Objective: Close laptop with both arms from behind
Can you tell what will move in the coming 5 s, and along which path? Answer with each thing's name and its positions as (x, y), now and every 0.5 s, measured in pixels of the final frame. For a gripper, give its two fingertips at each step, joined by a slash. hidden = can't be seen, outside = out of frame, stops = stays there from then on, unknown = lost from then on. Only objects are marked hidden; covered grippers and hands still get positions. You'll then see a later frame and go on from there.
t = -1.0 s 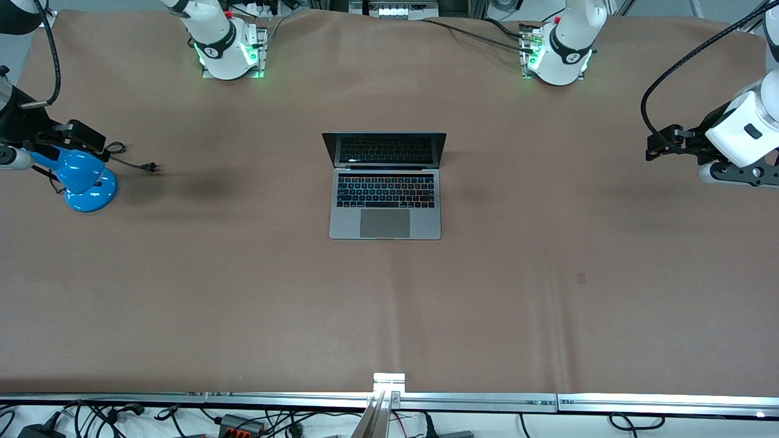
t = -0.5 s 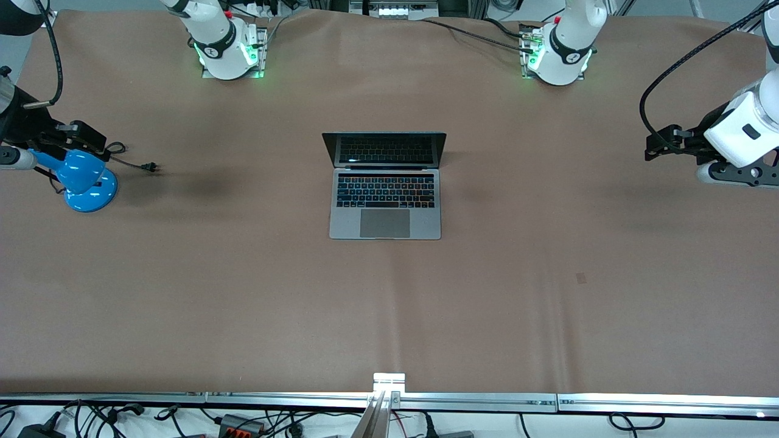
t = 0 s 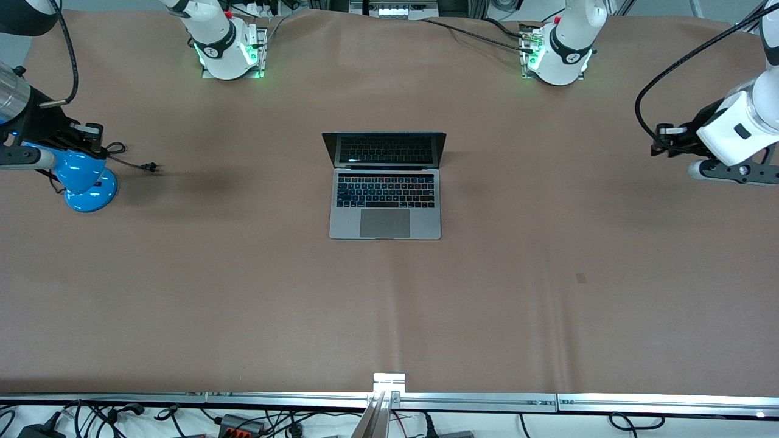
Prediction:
silver laptop: (385, 186) (385, 186) (385, 186) (385, 186) (385, 186) (385, 196) (385, 202) stops
robot's left gripper: (651, 152)/(669, 154) (574, 146)/(574, 147) (477, 125)/(477, 125) (440, 111)/(441, 111) (433, 123)/(433, 123) (429, 143)/(429, 143) (429, 168)/(429, 168) (429, 189)/(430, 189) (426, 196)/(426, 196) (478, 192)/(478, 192) (602, 170)/(610, 171)
robot's right gripper: (99, 156)/(105, 156) (143, 149)/(143, 149) (237, 125)/(237, 125) (308, 104)/(308, 104) (331, 122)/(331, 122) (341, 148)/(341, 148) (340, 186)/(340, 186) (344, 216)/(344, 216) (346, 221)/(346, 221) (301, 231)/(301, 231) (213, 217)/(217, 217)

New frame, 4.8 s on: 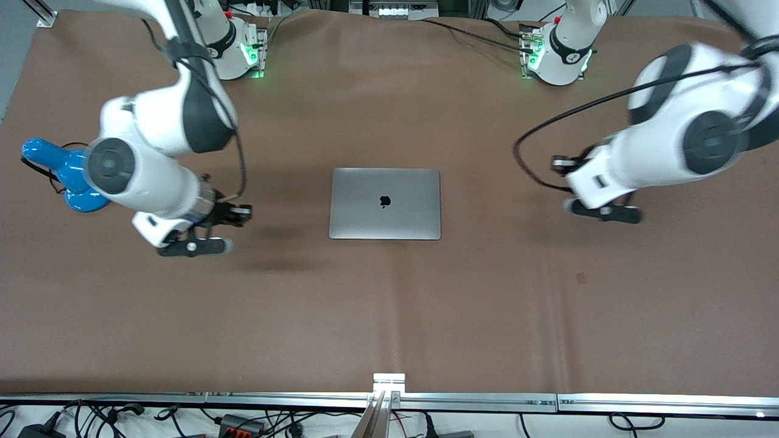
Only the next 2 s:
robot's left gripper: (562, 173)/(564, 173) (651, 167)/(681, 166) (639, 165)/(687, 164) stops
robot's right gripper: (239, 223)/(240, 223) (165, 208)/(190, 206) (69, 212)/(115, 215) (50, 204)/(98, 207) (58, 176)/(105, 178)

